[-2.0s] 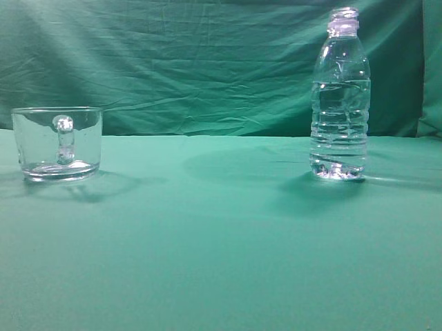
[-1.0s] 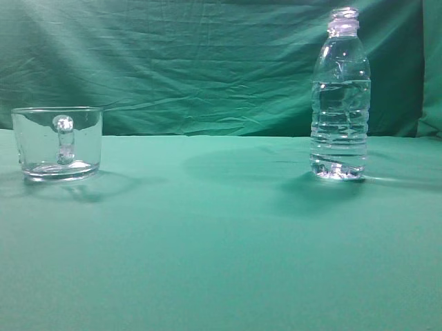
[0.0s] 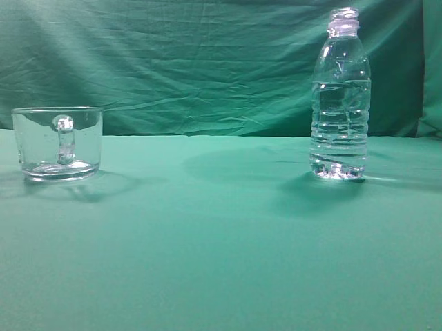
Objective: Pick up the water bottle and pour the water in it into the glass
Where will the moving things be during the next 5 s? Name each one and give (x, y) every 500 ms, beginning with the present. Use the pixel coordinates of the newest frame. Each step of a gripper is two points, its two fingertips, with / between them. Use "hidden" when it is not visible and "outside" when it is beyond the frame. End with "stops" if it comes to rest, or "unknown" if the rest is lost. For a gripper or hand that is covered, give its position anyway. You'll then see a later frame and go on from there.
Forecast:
clear plastic water bottle: (340, 97) (340, 97) (340, 97) (340, 97) (340, 97) (340, 97) (340, 97) (340, 97) (341, 97) (340, 98) (338, 86)
robot's right gripper: outside outside outside (377, 26)/(433, 29) (348, 67)/(403, 66) (324, 105)/(376, 103) (312, 115)/(359, 113) (314, 116)/(352, 114) (319, 116)/(347, 115) (321, 118)/(345, 116) (317, 98)/(340, 95)

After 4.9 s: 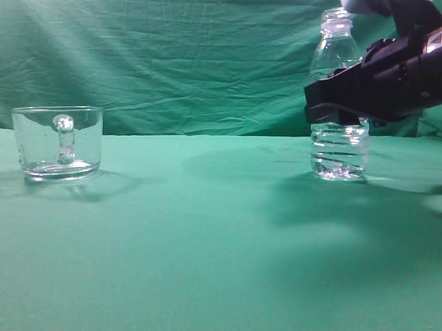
clear plastic water bottle: (338, 97) (335, 51) (264, 42) (195, 35) (148, 57) (136, 65) (129, 71) (125, 76) (126, 79) stops
robot's right gripper: (317, 114)/(340, 111) (314, 69)/(335, 64) (245, 13)/(263, 6) (179, 57)/(193, 47) (143, 83)/(152, 69) (134, 95)/(138, 78) (132, 96)/(131, 77) (131, 96)/(126, 76) (131, 96)/(125, 76) (137, 98)/(129, 79) (137, 99)/(129, 79)

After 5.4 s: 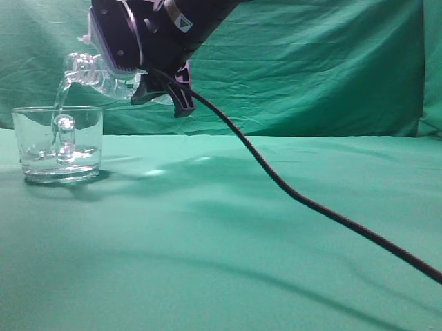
clear plastic water bottle: (128, 81) (129, 76) (154, 41) (206, 0) (235, 0) (303, 0) (354, 18) (377, 45) (398, 71) (388, 84) (379, 96)
robot's right gripper: (137, 98)/(129, 78) (133, 98)/(134, 79) (151, 52)/(168, 45) outside outside outside outside (382, 53)/(404, 52) (381, 95)/(404, 94) (378, 110)/(399, 108) (358, 116)/(378, 115)

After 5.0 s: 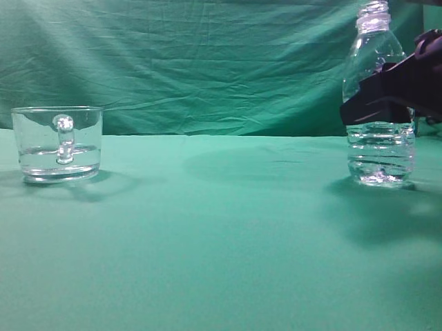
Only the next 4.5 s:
robot's right gripper: (358, 117)/(378, 115) (343, 112)/(387, 111) (390, 40)/(441, 42) outside stops

